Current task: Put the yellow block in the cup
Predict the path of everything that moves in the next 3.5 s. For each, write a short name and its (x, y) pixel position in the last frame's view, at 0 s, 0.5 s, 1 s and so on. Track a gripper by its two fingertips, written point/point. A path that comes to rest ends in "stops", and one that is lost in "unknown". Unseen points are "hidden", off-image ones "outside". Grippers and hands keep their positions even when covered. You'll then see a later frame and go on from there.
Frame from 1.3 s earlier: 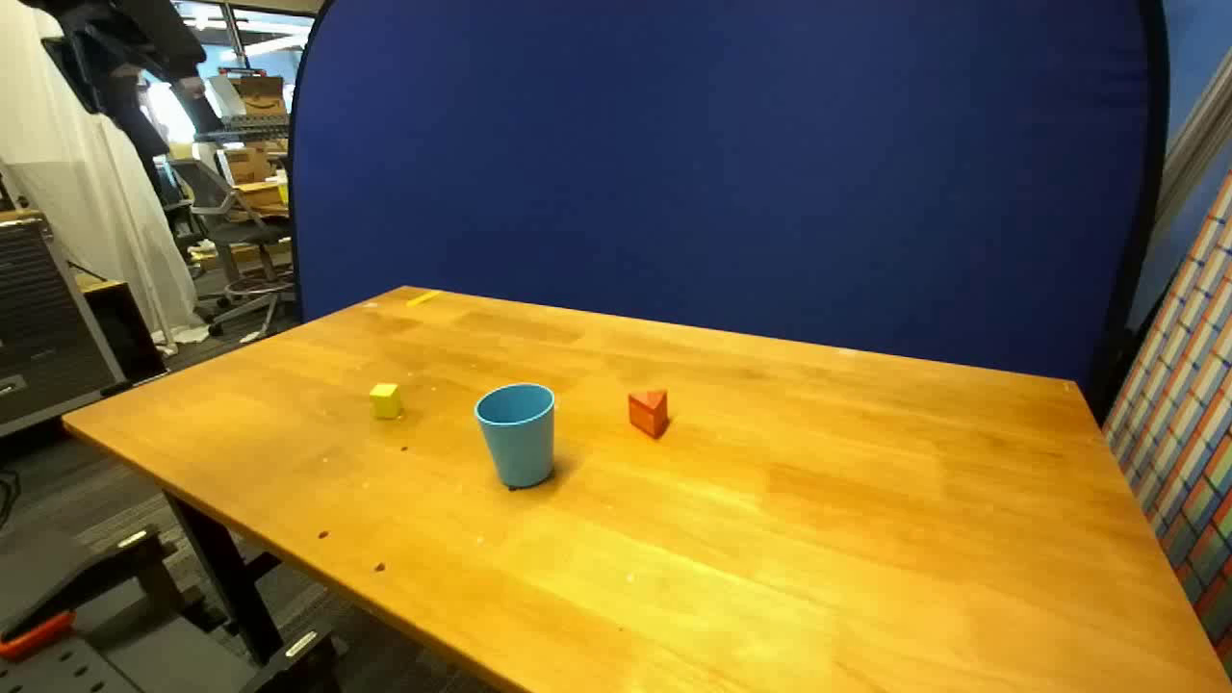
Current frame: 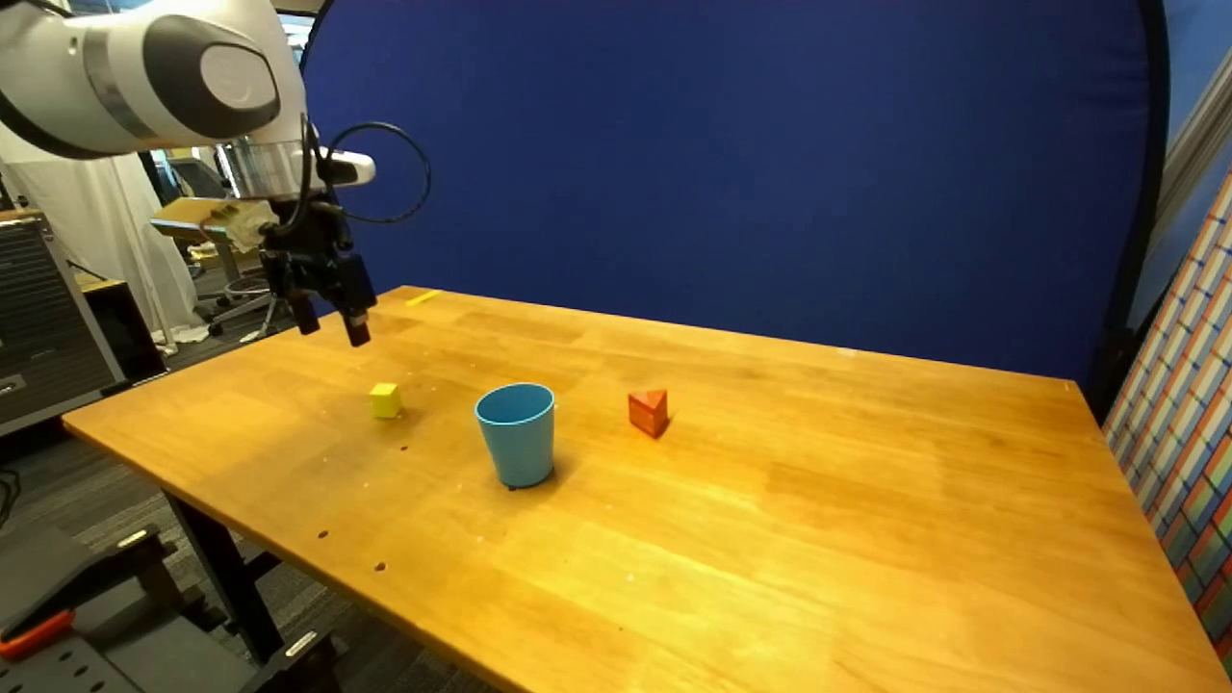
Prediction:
yellow block: (385, 400) (385, 400) (385, 400) (385, 399) (384, 364) (390, 335) (424, 323) (462, 321)
gripper: (360, 343)/(313, 333) (382, 390)/(338, 376) (405, 395)/(369, 382) (391, 411)/(372, 402) (380, 382)/(372, 375) (377, 354)/(380, 348) (417, 344)/(426, 339) (468, 353)/(473, 347)

